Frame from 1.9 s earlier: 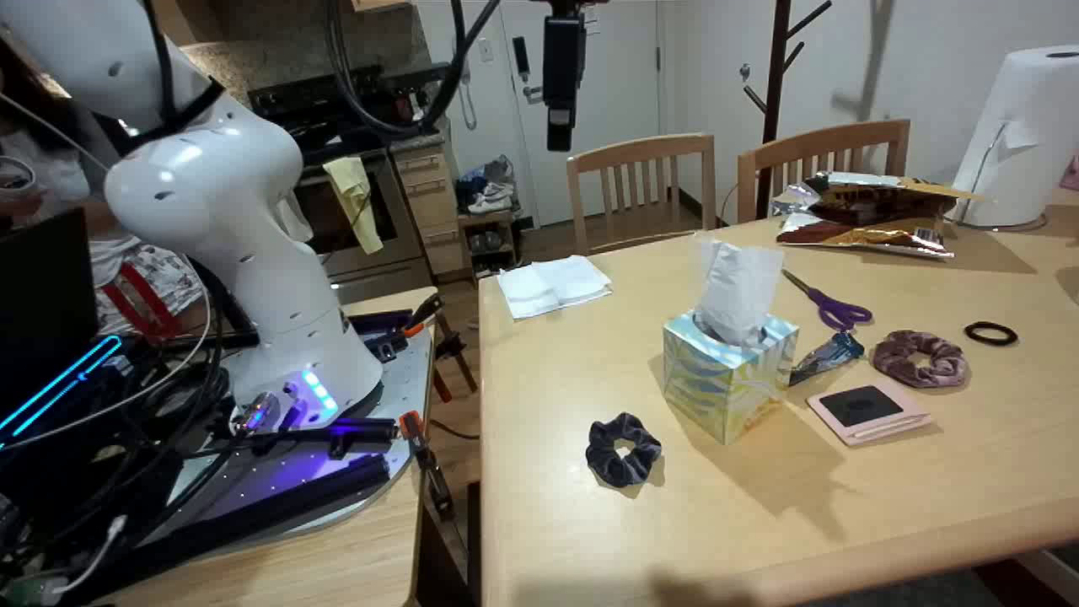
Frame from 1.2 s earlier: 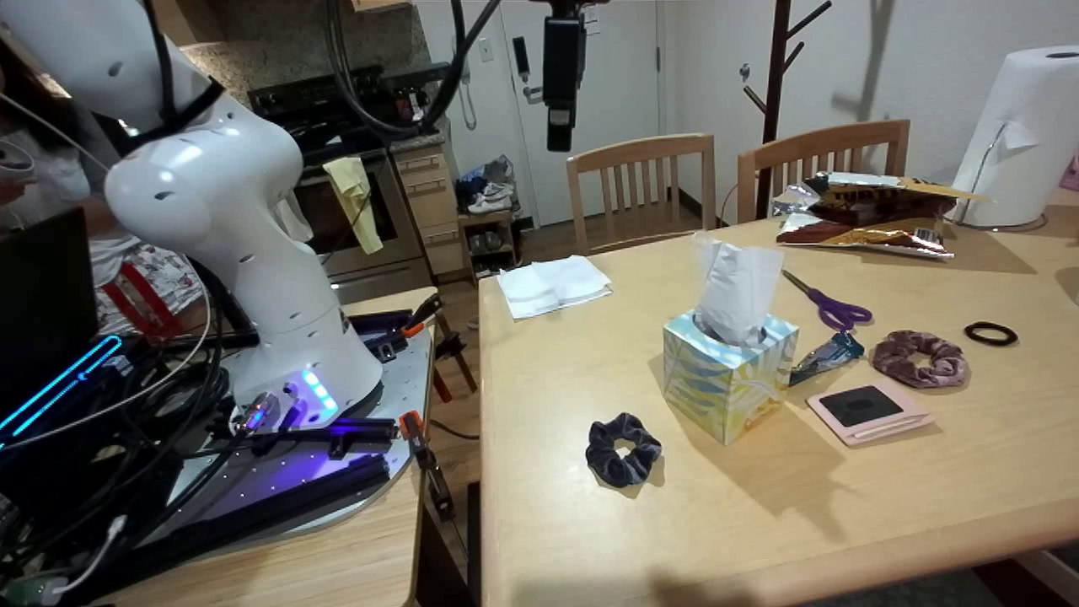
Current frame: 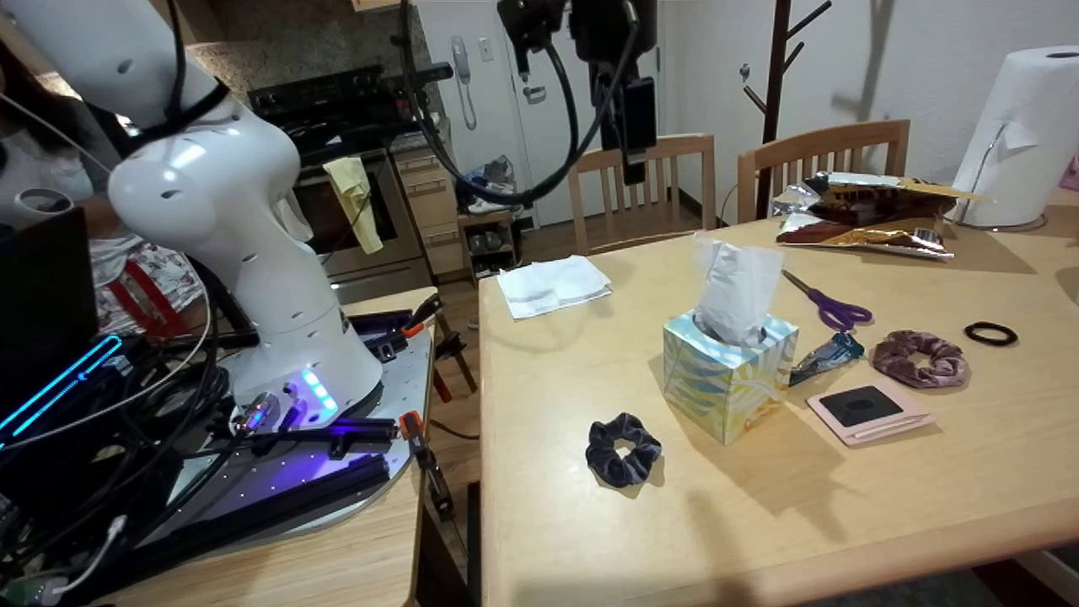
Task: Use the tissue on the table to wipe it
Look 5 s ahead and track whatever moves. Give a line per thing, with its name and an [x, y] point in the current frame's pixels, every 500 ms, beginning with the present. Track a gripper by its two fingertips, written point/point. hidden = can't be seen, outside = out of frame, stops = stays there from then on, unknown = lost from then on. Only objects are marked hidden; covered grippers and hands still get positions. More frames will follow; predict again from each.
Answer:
gripper: [632, 181]/[612, 150] [645, 227]/[615, 195] [671, 219]/[628, 196] [677, 228]/[627, 209] [673, 244]/[621, 225] [645, 253]/[595, 237] [637, 229]/[589, 220] [663, 237]/[616, 232] [666, 237]/[619, 233] [662, 263]/[616, 259] [634, 280]/[592, 274]

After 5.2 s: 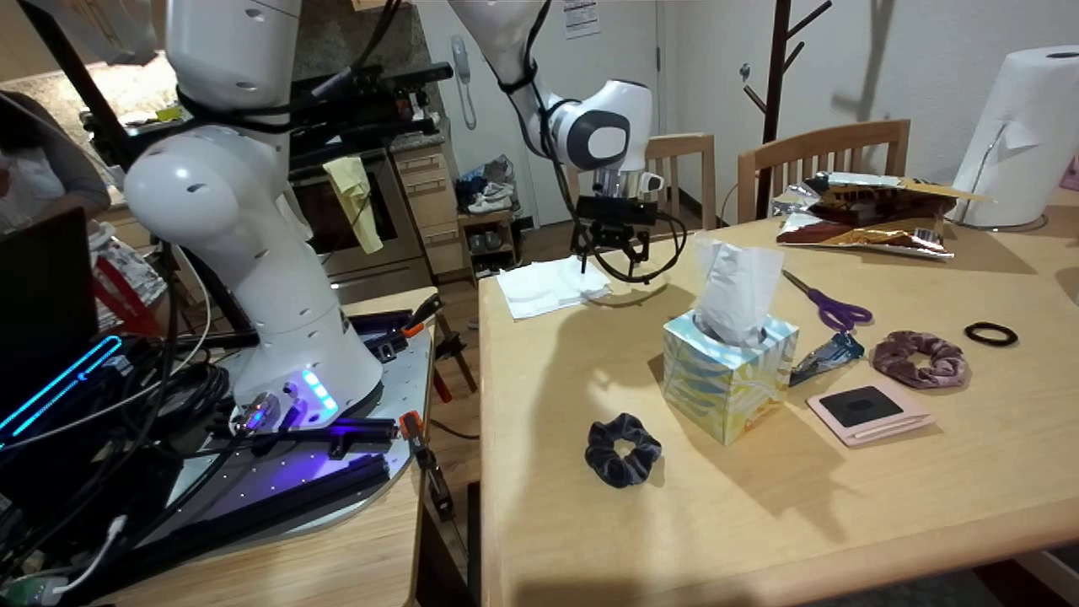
white paper tissue: [553, 287] [553, 287] [553, 287] [556, 287] [561, 287] [565, 285] [580, 286] [586, 285] [590, 286] [598, 290] [607, 302]
gripper: [628, 278]/[585, 272] [605, 278]/[565, 273] [596, 276]/[558, 268] [601, 281]/[578, 277] [602, 280]/[598, 280] [604, 280]/[604, 280] [619, 283]/[619, 283] [626, 286]/[625, 286] [629, 291]/[629, 291] [633, 301]/[633, 300] [637, 315]/[636, 315]

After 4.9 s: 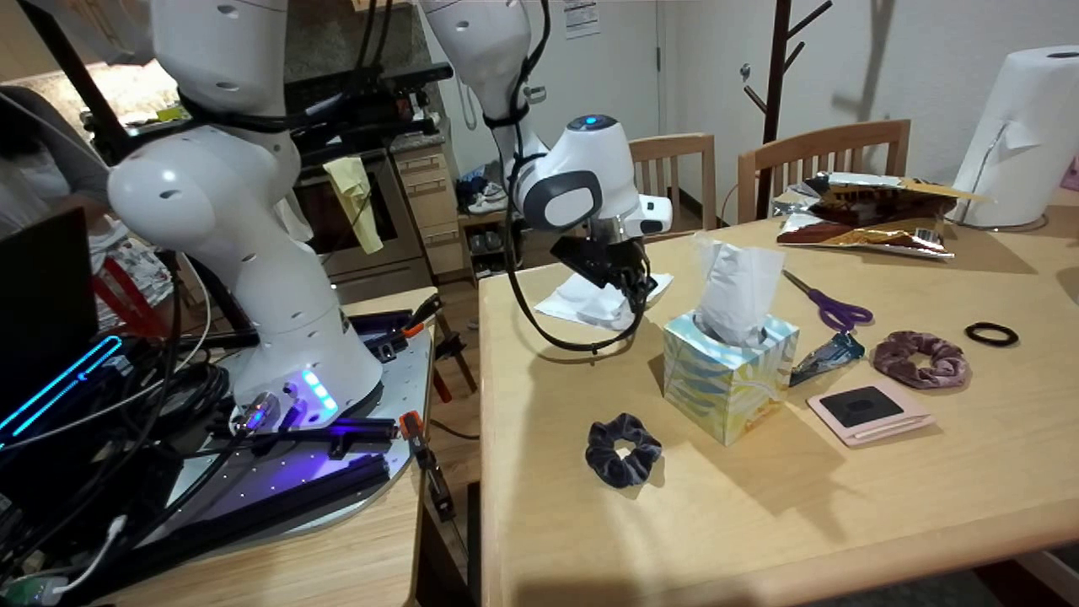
white paper tissue: [604, 297] [615, 316] [612, 320] [588, 303] [577, 297] [580, 300] [585, 305] [585, 317] [584, 327] [582, 322] [570, 296]
gripper: [635, 310]/[635, 310] [646, 338]/[646, 338] [646, 341]/[645, 341] [596, 316]/[595, 316] [583, 301]/[583, 301] [595, 317]/[595, 317] [597, 321]/[596, 320] [591, 335]/[591, 335] [588, 354]/[588, 353] [590, 345]/[590, 345] [590, 310]/[590, 309]

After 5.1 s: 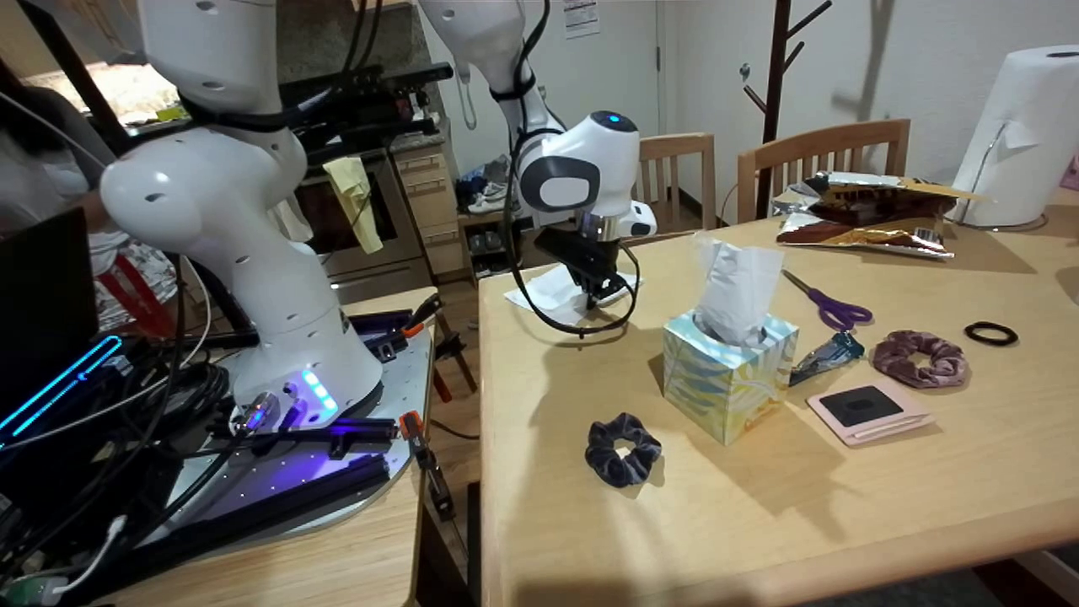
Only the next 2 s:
gripper: [589, 307]/[589, 307] [590, 299]/[590, 298] [590, 297]/[581, 292] [599, 297]/[573, 285] [616, 288]/[578, 276]

